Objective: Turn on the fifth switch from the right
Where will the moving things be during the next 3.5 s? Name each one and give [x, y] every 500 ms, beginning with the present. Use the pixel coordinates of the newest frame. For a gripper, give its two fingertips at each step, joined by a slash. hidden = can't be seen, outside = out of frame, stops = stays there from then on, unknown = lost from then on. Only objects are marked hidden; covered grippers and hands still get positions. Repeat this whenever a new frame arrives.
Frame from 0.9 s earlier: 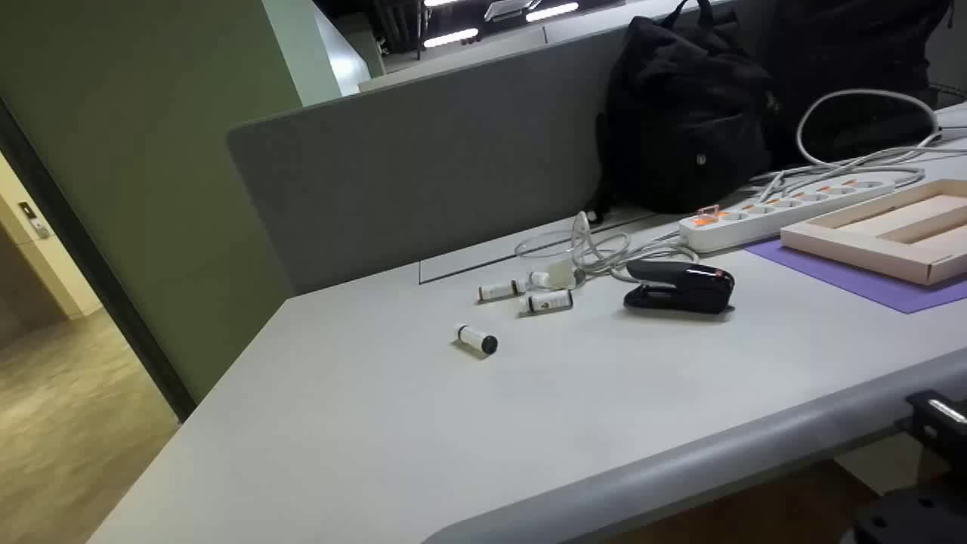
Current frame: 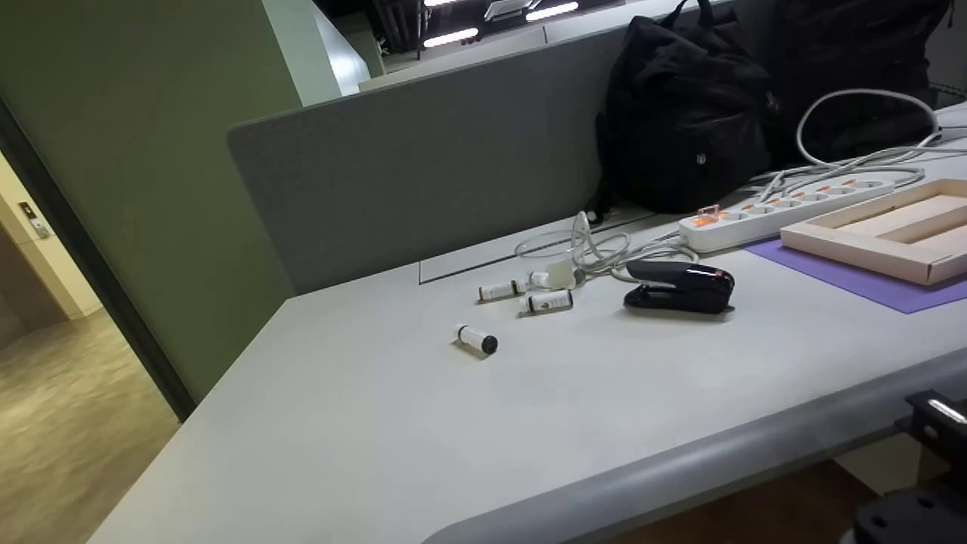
black robot gripper: outside outside [736, 125]/[743, 124] [734, 127]/[741, 126] [732, 155]/[739, 153] [734, 178]/[742, 176] [740, 190]/[747, 188] [745, 202]/[752, 200]

